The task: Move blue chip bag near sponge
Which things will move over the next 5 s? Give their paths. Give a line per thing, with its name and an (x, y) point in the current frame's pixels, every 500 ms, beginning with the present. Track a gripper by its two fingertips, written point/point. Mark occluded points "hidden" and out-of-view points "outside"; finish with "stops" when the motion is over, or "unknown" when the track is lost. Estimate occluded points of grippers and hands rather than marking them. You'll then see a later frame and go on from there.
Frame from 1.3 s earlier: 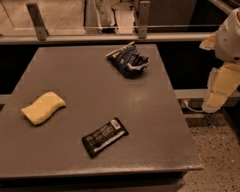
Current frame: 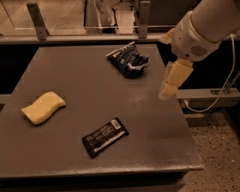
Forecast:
blue chip bag: (129, 60) (129, 60) (129, 60) (129, 60) (129, 60) (129, 60) (128, 60) (125, 57) (120, 48) (103, 50) (85, 52)
robot gripper: (164, 98)/(161, 93) (147, 94)/(145, 88) (129, 89)/(128, 84) (128, 87)/(128, 80) (127, 80)/(129, 70) (127, 74)/(132, 62) (127, 71)/(133, 61) (129, 63)/(133, 57) (129, 54)/(131, 49) (112, 55)/(115, 50) (96, 57)/(98, 51)

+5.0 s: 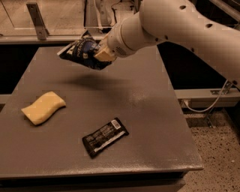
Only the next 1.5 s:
blue chip bag: (85, 52) (79, 56) (78, 68) (80, 79)
robot gripper: (96, 57)/(98, 51) (90, 60)/(92, 54) (86, 67)/(91, 49) (84, 72)/(92, 42)

